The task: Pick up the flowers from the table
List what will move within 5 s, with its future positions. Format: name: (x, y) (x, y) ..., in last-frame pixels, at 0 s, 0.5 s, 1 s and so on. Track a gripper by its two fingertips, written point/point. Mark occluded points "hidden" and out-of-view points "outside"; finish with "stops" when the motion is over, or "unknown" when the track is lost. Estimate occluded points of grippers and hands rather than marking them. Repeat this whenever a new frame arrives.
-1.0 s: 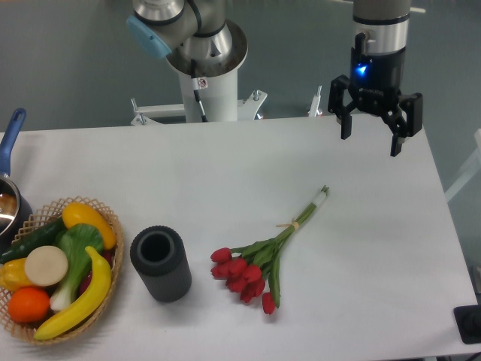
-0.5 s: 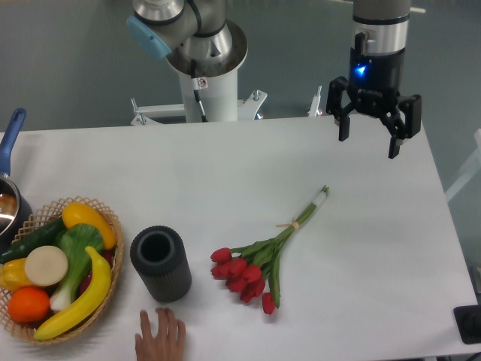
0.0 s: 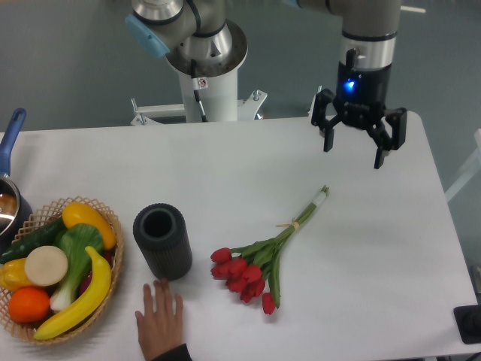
gripper: (375, 165)/(330, 149) (359, 199)/(310, 186) (346, 224)/(298, 211) (320, 221)/(279, 201) (309, 219)/(281, 190) (300, 229)/(275, 200) (303, 241)/(274, 214) (299, 244)/(270, 218) (297, 248)/(269, 222) (290, 248)/(268, 229) (285, 245)/(272, 234)

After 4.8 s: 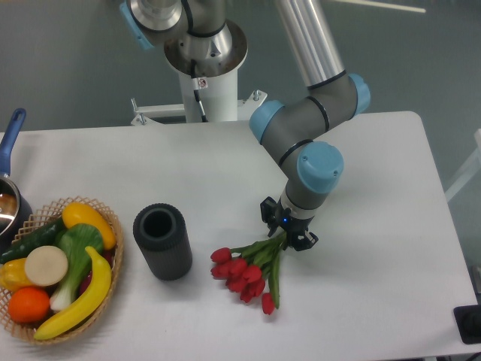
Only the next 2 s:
red tulip bouquet: (265, 253) (265, 254) (263, 258) (257, 260) (242, 244)
gripper: (287, 246)/(271, 232) (282, 242)/(275, 237) (283, 242)/(278, 238) (280, 248)/(274, 244) (262, 243)/(254, 239)

